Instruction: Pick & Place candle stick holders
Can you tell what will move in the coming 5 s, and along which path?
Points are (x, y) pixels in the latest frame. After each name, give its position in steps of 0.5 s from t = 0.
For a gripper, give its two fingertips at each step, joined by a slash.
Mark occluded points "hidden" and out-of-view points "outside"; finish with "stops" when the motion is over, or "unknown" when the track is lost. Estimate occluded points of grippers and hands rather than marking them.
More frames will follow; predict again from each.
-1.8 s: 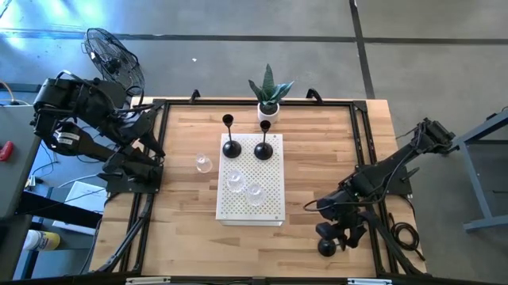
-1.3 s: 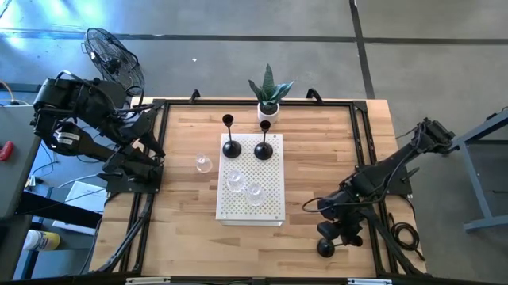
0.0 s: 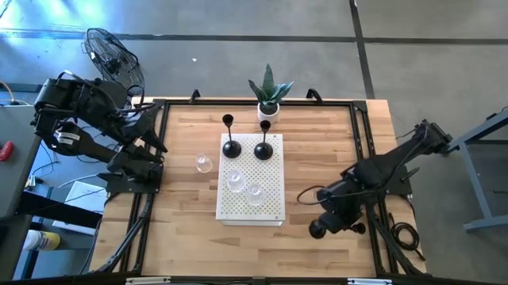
black candlestick holder: (337, 229) (339, 206) (314, 188) (308, 180) (301, 173) (296, 166) stops
robot's left gripper: (168, 153)/(163, 162) (168, 153)/(163, 162) (172, 153)/(167, 162) (177, 154)/(173, 163) (224, 152)/(219, 163) (261, 156)/(257, 167) (276, 161)/(273, 172) (280, 158)/(277, 168) (277, 159)/(275, 169) (280, 159)/(279, 169) (281, 158)/(279, 168)
robot's right gripper: (344, 232)/(344, 231) (351, 211)/(351, 211) (327, 192)/(327, 192) (317, 172)/(317, 172) (313, 169)/(313, 169) (313, 170)/(313, 170) (311, 166)/(311, 166) (306, 166)/(306, 165) stops

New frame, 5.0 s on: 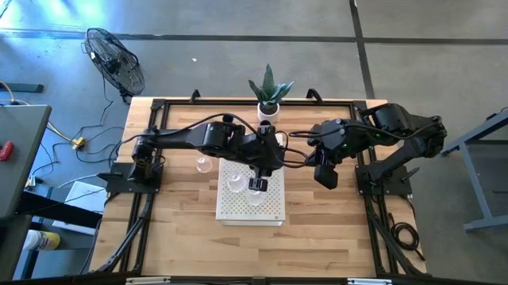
black candlestick holder: (294, 162) (294, 162) (294, 164) (294, 165) (294, 165) (291, 153) (291, 151) (281, 142) (268, 131) (243, 118) (174, 100)
robot's left gripper: (281, 158)/(279, 168) (278, 160)/(278, 161) (277, 161)/(277, 162) (276, 162)/(276, 163) (275, 163)/(275, 164) (275, 154)/(275, 154) (277, 154)/(277, 155) (271, 148)/(271, 149) (255, 129)/(255, 130) (246, 128)/(246, 129) (169, 104)/(169, 104)
robot's right gripper: (304, 165)/(305, 164) (304, 165)/(304, 164) (303, 165)/(304, 164) (304, 168)/(304, 164) (296, 160)/(297, 150) (306, 141)/(306, 131) (311, 146)/(311, 134) (329, 127)/(333, 113) (343, 131)/(348, 118) (348, 138)/(352, 126) (349, 138)/(354, 126)

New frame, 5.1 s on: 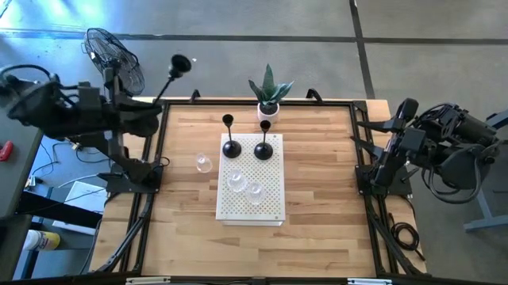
black candlestick holder: (160, 96) (160, 119) (170, 149) (194, 151) (213, 147) (228, 141) (221, 140) (207, 126) (200, 88) (210, 66) (227, 69)
robot's left gripper: (168, 109)/(169, 110) (170, 129)/(170, 130) (181, 160)/(181, 160) (202, 162)/(201, 162) (220, 152)/(219, 153) (238, 148)/(237, 149) (233, 146)/(233, 146) (202, 147)/(202, 147) (203, 99)/(203, 100) (209, 76)/(209, 76) (226, 74)/(226, 75)
robot's right gripper: (350, 137)/(354, 125) (349, 137)/(354, 125) (347, 133)/(352, 121) (343, 141)/(347, 129) (338, 149)/(342, 137) (337, 152)/(341, 140) (337, 154)/(340, 142) (337, 153)/(341, 141) (338, 151)/(341, 139) (338, 150)/(341, 138) (339, 146)/(343, 134)

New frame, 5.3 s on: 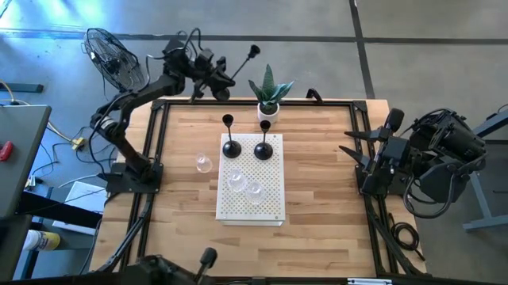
black candlestick holder: (236, 74) (250, 94) (255, 103) (257, 107) (257, 111) (258, 116) (260, 121) (261, 124) (261, 127) stops
robot's left gripper: (234, 83)/(233, 83) (247, 102)/(247, 102) (252, 110)/(251, 111) (256, 114)/(256, 115) (255, 121)/(254, 121) (259, 128)/(258, 128) (258, 129)/(258, 129) (256, 131)/(255, 132) (257, 135)/(257, 136) stops
robot's right gripper: (339, 146)/(343, 134) (339, 146)/(343, 134) (339, 147)/(343, 135) (338, 149)/(342, 137) (338, 144)/(343, 133) (330, 142)/(334, 130) (328, 143)/(332, 132) (327, 141)/(331, 129) (321, 137)/(325, 126) (318, 133)/(321, 122) (314, 133)/(318, 121)

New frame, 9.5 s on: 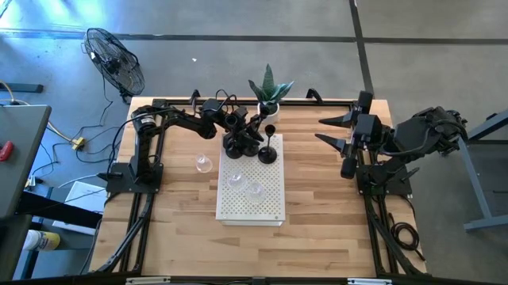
robot's left gripper: (263, 141)/(259, 144) (260, 136)/(256, 139) (258, 136)/(254, 139) (257, 136)/(252, 139) (255, 134)/(250, 137) (253, 132)/(248, 135) (248, 127)/(244, 130) (243, 129)/(243, 129) (240, 130)/(240, 130) (239, 137)/(239, 137) (243, 140)/(243, 140)
robot's right gripper: (315, 134)/(318, 123) (315, 134)/(318, 122) (315, 133)/(318, 121) (315, 133)/(318, 121) (314, 135)/(317, 123) (315, 137)/(318, 126) (315, 137)/(318, 126) (315, 138)/(318, 127) (316, 141)/(318, 130) (316, 145)/(318, 133) (317, 145)/(319, 134)

